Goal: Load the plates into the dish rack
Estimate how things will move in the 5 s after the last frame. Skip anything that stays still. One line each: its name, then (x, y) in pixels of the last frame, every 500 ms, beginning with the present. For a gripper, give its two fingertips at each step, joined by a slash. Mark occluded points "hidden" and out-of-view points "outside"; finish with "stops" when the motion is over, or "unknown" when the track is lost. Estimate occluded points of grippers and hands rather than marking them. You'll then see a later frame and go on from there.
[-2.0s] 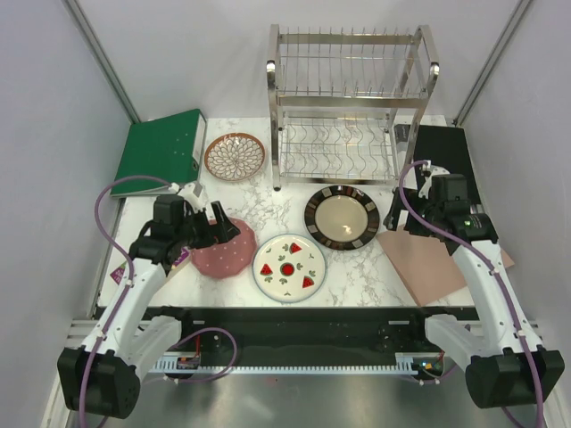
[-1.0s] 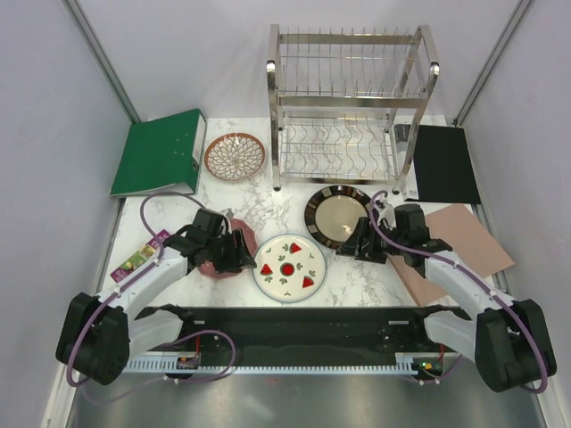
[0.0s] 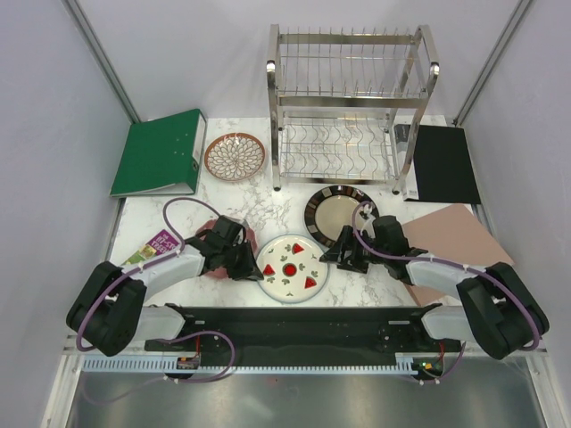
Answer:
white watermelon-pattern plate: (292, 268) (296, 272) (298, 273) (303, 275) (310, 254) (345, 165) (397, 82) (422, 34) (416, 37) hidden (417, 45)
robot's left gripper: (260, 278)/(262, 277) (264, 278)/(264, 278) (267, 280)/(267, 280) (270, 282)/(270, 282) (257, 249)/(278, 250) (238, 170)/(266, 183) (223, 170)/(254, 180) (224, 177)/(254, 185) (225, 183)/(255, 192) (228, 187)/(257, 196) (260, 213)/(282, 212)
robot's right gripper: (321, 260)/(337, 267) (313, 269)/(328, 274) (311, 267)/(322, 272) (321, 277)/(322, 277) (328, 260)/(329, 259) (358, 136)/(360, 135) (426, 40)/(429, 40) (440, 38)/(444, 39) (427, 46)/(430, 46) (414, 45)/(435, 46) (429, 85)/(468, 84)

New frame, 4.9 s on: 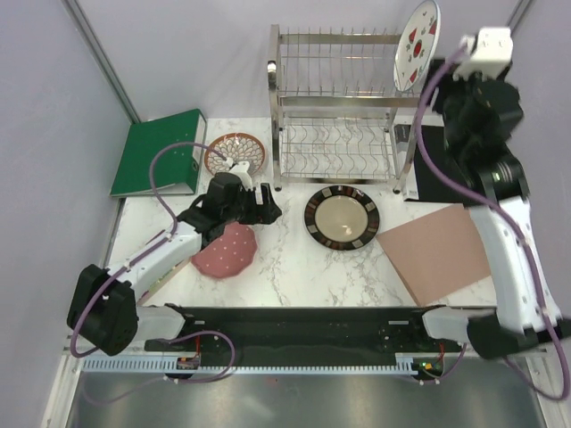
dark-rimmed beige plate: (342, 218) (342, 218) (342, 218) (337, 223) (328, 232) (318, 239) (314, 236) (312, 232) (331, 224) (366, 153) (424, 52)
robot's left gripper: (257, 211)/(280, 211) (283, 230)/(297, 225) (304, 223)/(314, 218) (318, 222)/(318, 222) (292, 242)/(292, 242) (289, 249)/(298, 241) (291, 249)/(299, 240) (293, 248)/(302, 240) (254, 235)/(271, 226) (245, 210)/(264, 207) (246, 203)/(265, 201)
robot's right gripper: (432, 71)/(470, 71) (379, 199)/(405, 200) (371, 215)/(393, 220) (365, 234)/(382, 244) (357, 239)/(371, 248) (339, 233)/(346, 244) (332, 232)/(337, 241) (329, 235)/(329, 235) (351, 227)/(351, 227) (391, 147)/(391, 147) (460, 54)/(460, 54)

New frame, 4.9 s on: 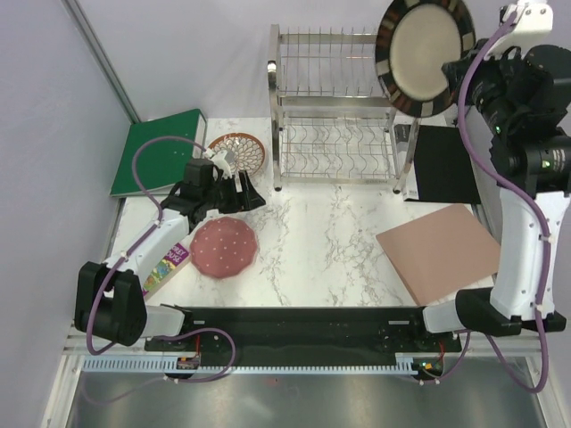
dark-rimmed beige plate: (426, 53) (414, 39) (403, 35) (393, 39) (390, 43) (400, 44) (409, 45) stops
pink polka-dot plate: (223, 247) (223, 247) (223, 247) (223, 247) (223, 247) (223, 247) (223, 247) (223, 247) (223, 247) (229, 248) (250, 242)
robot's left gripper: (246, 204)/(264, 201) (246, 208)/(264, 206) (246, 210)/(264, 207) (246, 211)/(264, 208) (245, 212)/(264, 209) (245, 214)/(263, 210) (196, 195)/(219, 192) (180, 210)/(200, 207) (191, 230)/(204, 230) (198, 239)/(202, 239) (224, 238)/(224, 238)
robot's right gripper: (453, 64)/(453, 64) (441, 27)/(441, 27) (435, 24)/(435, 24) (420, 34)/(420, 34) (409, 47)/(409, 47) (406, 42)/(427, 42) (419, 44)/(458, 40) (339, 167)/(360, 158) (315, 215)/(328, 212) (307, 226)/(319, 225) (308, 232)/(321, 231)

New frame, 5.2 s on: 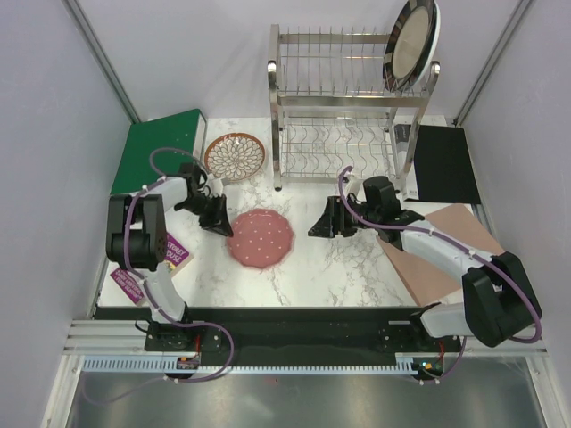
pink polka-dot plate: (260, 238) (283, 241) (286, 244) (287, 245) (294, 235) (311, 202) (350, 82) (378, 30) hidden hidden hidden
robot's left gripper: (233, 235)/(233, 235) (255, 237)/(255, 237) (257, 241)/(258, 241) (260, 242)/(260, 242) (259, 246)/(264, 245) (238, 222)/(250, 221) (243, 221)/(254, 221) (251, 223)/(261, 225) (253, 226)/(262, 228) stops
robot's right gripper: (309, 233)/(322, 232) (322, 253)/(336, 254) (308, 242)/(320, 246) (299, 241)/(309, 246) (305, 242)/(309, 244) (321, 203)/(326, 201) (357, 86)/(366, 80) (394, 30)/(405, 30) (399, 26)/(411, 26) (393, 32)/(404, 31) (395, 33)/(406, 32)

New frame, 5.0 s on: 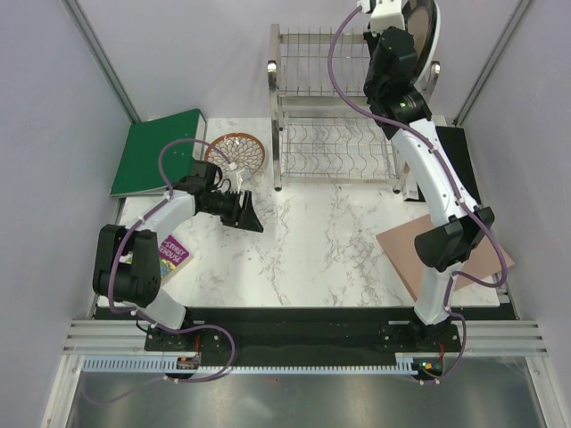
brown-rimmed floral plate: (235, 157) (235, 157) (235, 157) (235, 157) (235, 157) (235, 157) (235, 159) (239, 179) (245, 217) (246, 229) (247, 229)
robot's left gripper: (254, 228)/(263, 230) (255, 230)/(264, 231) (252, 209)/(261, 212) (234, 165)/(245, 167) (233, 158)/(244, 159) (240, 164)/(240, 164) (241, 175)/(241, 175) (244, 196)/(244, 196) (254, 250)/(254, 250) (215, 223)/(234, 224) (201, 229)/(217, 225)
robot's right gripper: (396, 35)/(406, 33) (390, 40)/(400, 38) (386, 32)/(407, 28) outside outside (372, 30)/(405, 19) (338, 132)/(364, 117) (336, 170)/(360, 156) (329, 201)/(350, 187) (318, 232)/(335, 222) (299, 226)/(314, 224)

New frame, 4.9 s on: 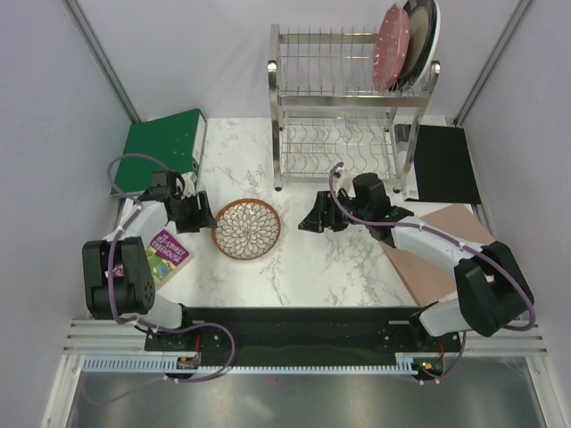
brown-rimmed floral plate: (246, 229) (250, 229) (256, 235) (260, 240) (279, 222) (304, 182) (339, 70) (349, 23) (371, 33) (376, 38) (376, 41)
robot's left gripper: (200, 229)/(216, 225) (222, 229)/(222, 229) (231, 233)/(231, 233) (236, 236)/(236, 236) (231, 230)/(238, 228) (215, 196)/(227, 197) (220, 195)/(231, 196) (223, 200)/(234, 200) stops
robot's right gripper: (300, 226)/(316, 224) (294, 228)/(309, 231) (288, 233)/(302, 238) (274, 235)/(284, 238) (295, 240)/(295, 240) (325, 174)/(325, 173) (381, 48)/(382, 48) (383, 11)/(383, 11) (399, 23)/(399, 23) (391, 36)/(392, 36) (391, 41)/(392, 41)

